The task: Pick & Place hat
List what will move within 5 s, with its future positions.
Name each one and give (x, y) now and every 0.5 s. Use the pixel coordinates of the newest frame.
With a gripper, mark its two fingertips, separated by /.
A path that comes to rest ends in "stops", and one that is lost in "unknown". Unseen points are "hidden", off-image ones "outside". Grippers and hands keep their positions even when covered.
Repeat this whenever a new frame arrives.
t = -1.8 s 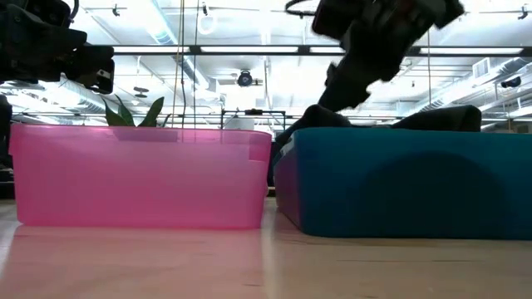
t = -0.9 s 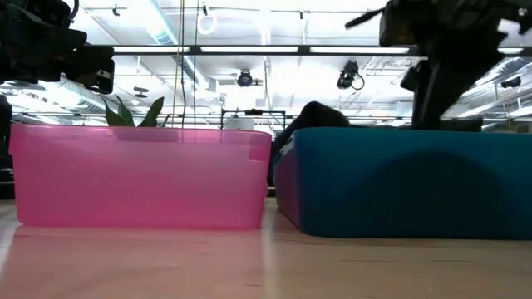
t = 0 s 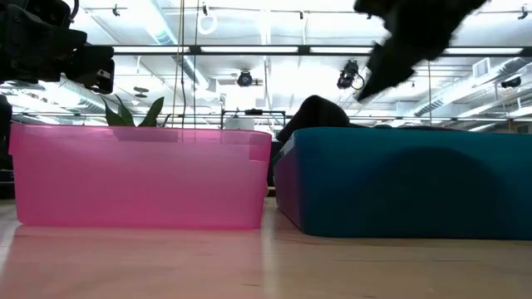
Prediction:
dark cap: (389, 165) (389, 168) (399, 170) (393, 172) stops
robot's right gripper: (366, 90)/(359, 100) (334, 140)/(333, 144) (356, 174)/(355, 173) (352, 172)/(352, 169) (344, 169)/(344, 166) (341, 128)/(342, 131) (333, 88)/(335, 94) (369, 33)/(362, 45) (418, 9)/(403, 23) (420, 18)/(406, 31) (443, 6)/(427, 20)

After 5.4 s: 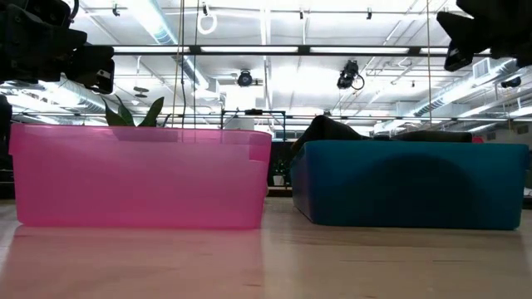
robot's left gripper: (110, 50)/(84, 37) (110, 50)/(84, 37) (110, 50)/(84, 37) (110, 50)/(84, 37) (110, 50)/(84, 37) (113, 35)/(88, 15) (119, 5)/outside outside outside outside outside
robot's right gripper: (456, 4)/(437, 18) (442, 51)/(427, 60) (426, 85)/(417, 91) stops

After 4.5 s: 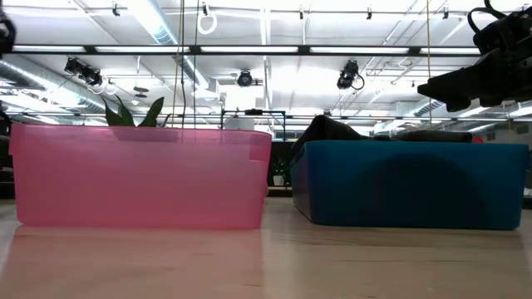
cream cap with reddish brim: hidden hidden hidden hidden hidden hidden hidden hidden (4, 66) (90, 34) (150, 84)
robot's left gripper: outside outside outside outside outside outside outside outside outside outside (153, 44)/(153, 44)

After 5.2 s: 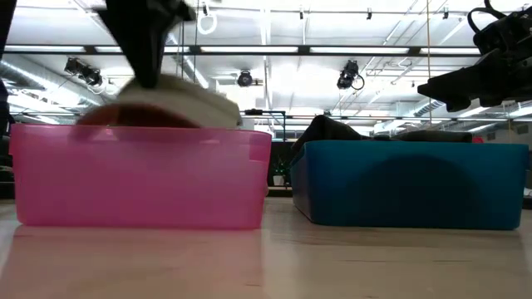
pink plastic bin: (141, 177) (133, 177) (125, 176) stops
cream cap with reddish brim: (156, 118) (149, 151) (142, 184) (140, 198) stops
tan cap: (226, 179) (226, 179) (226, 179) (226, 179) (226, 179) (226, 179) (226, 179) (226, 179) (224, 179) (240, 134) (258, 85)
robot's left gripper: (149, 89)/(149, 89) (150, 129)/(150, 129) (156, 127)/(139, 126) (177, 96)/(163, 101) (192, 74)/(192, 78) (200, 102)/(209, 103) (204, 133)/(214, 131) (168, 176)/(178, 175) (180, 178)/(180, 178) (200, 124)/(200, 124) (227, 72)/(227, 72)

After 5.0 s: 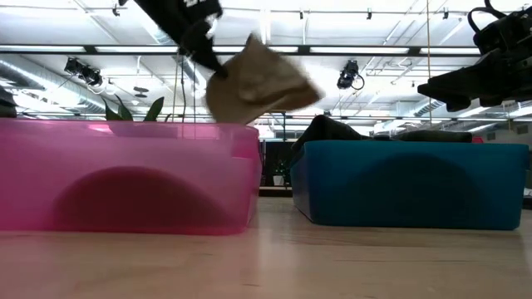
tan cap: (258, 85) (243, 74) (229, 64) (208, 43) (197, 29) (208, 58) (207, 83) (210, 102) (216, 115) stops
robot's left gripper: (227, 72)/(227, 72) (222, 69)/(222, 70) (193, 53)/(193, 53) (172, 43)/(171, 43) (165, 25)/(164, 26) (177, 59)/(177, 59) (178, 67)/(177, 68) (183, 78)/(179, 84) (194, 56)/(193, 57) (211, 6)/outside (246, 49)/(244, 50)

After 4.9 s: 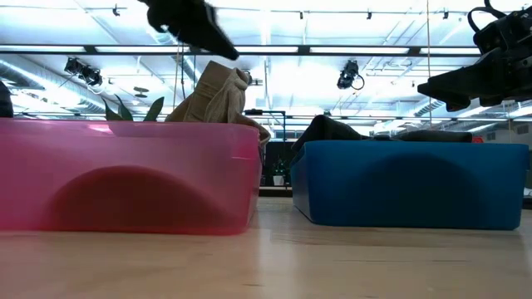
pink plastic bin: (121, 176) (121, 176) (121, 176) (121, 176) (121, 176) (121, 176) (121, 176) (121, 176) (121, 176) (149, 176) (172, 176)
cream cap with reddish brim: (134, 198) (134, 198) (134, 198) (134, 198) (134, 198) (134, 198) (134, 198) (134, 198) (134, 198) (172, 205) (195, 212)
tan cap: (216, 115) (216, 115) (218, 117) (219, 110) (226, 95) (233, 80) (226, 69) (198, 66) (170, 62) (162, 61) (140, 57)
robot's left gripper: (237, 53)/(235, 53) (236, 57)/(234, 57) (225, 89)/(223, 90) (228, 73)/(227, 73) (229, 30)/(229, 30) outside (263, 1)/(263, 1) outside outside (159, 44)/(159, 43) (136, 93)/(133, 93)

